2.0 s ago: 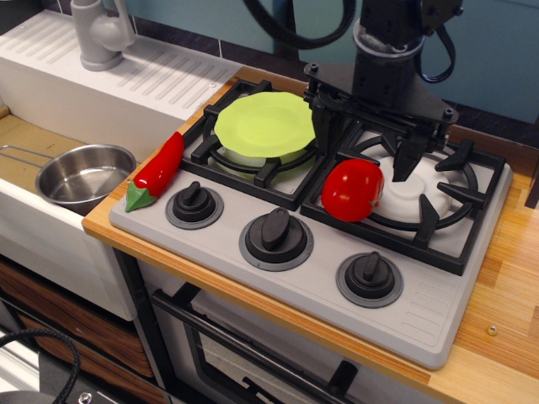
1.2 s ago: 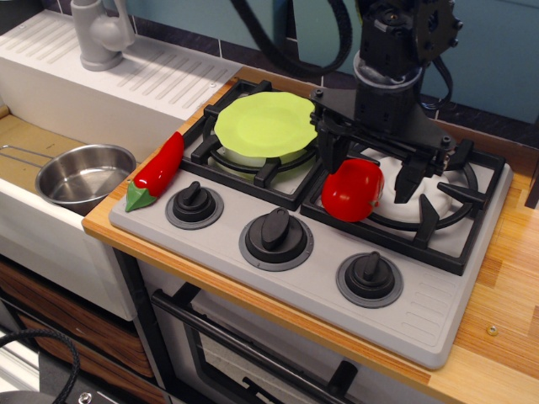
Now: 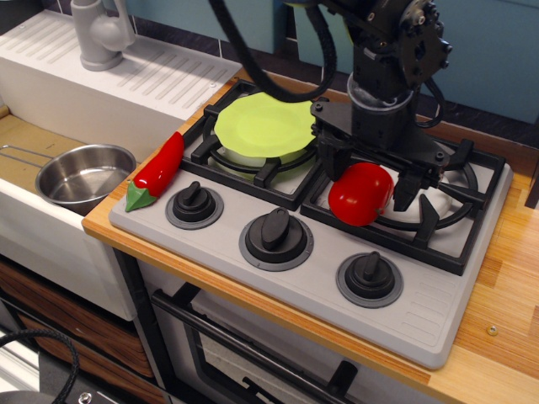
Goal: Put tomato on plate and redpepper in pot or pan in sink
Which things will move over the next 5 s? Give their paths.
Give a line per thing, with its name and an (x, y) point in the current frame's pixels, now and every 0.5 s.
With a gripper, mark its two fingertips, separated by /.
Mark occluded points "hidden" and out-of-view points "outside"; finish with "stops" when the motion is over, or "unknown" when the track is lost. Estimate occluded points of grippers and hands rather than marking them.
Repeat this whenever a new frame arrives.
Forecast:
red tomato: (360, 194) (365, 197) (370, 200) (366, 198) (365, 199) (343, 158) (307, 114) (295, 112) (282, 110) (284, 124) (286, 125)
black robot gripper: (334, 179)/(401, 210) (342, 179)/(406, 210) (344, 189)/(404, 218) (340, 187)/(400, 215) (338, 189)/(398, 215) (319, 148)/(375, 173) (287, 107)/(339, 132) (277, 104)/(325, 129) (266, 102)/(310, 126) (263, 103)/(309, 128) (259, 104)/(306, 129)

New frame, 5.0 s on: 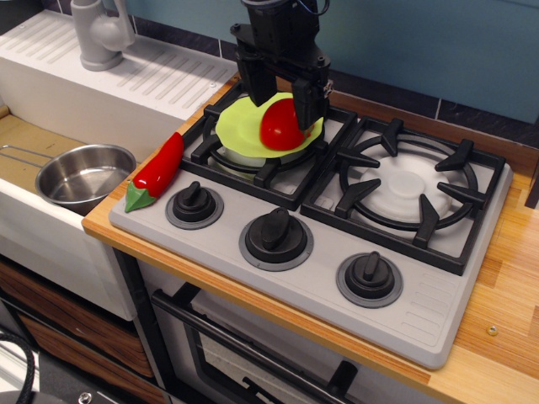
red chili pepper: (156, 173) (156, 173) (156, 173) (156, 173) (156, 173) (156, 173) (156, 173) (156, 173) (156, 173) (154, 174) (143, 177)
black robot gripper: (259, 104)/(306, 129) (252, 102)/(298, 127) (245, 96)/(291, 124) (188, 95)/(232, 127) (144, 109)/(190, 141) (119, 143)/(167, 169) (117, 155)/(164, 179) (124, 158)/(167, 181) (131, 162)/(172, 183) (138, 169)/(176, 189) (136, 170)/(164, 186)

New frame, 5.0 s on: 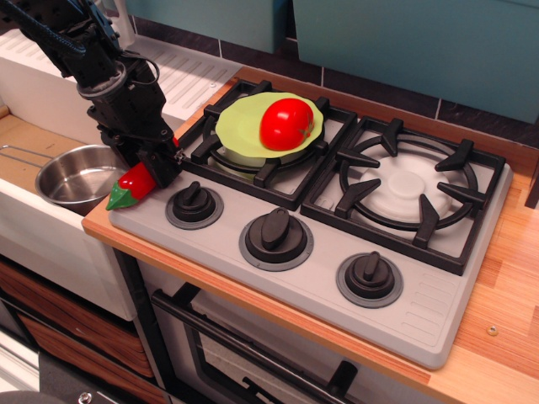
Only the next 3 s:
red chili pepper: (143, 177) (123, 153) (103, 130) (95, 151) (88, 173) stops
black robot gripper: (136, 170)/(164, 186) (118, 148)/(144, 163) (99, 125)/(124, 141) (87, 137)/(110, 149) (74, 148)/(96, 158) (69, 133)/(99, 144) (52, 52)/(91, 67)

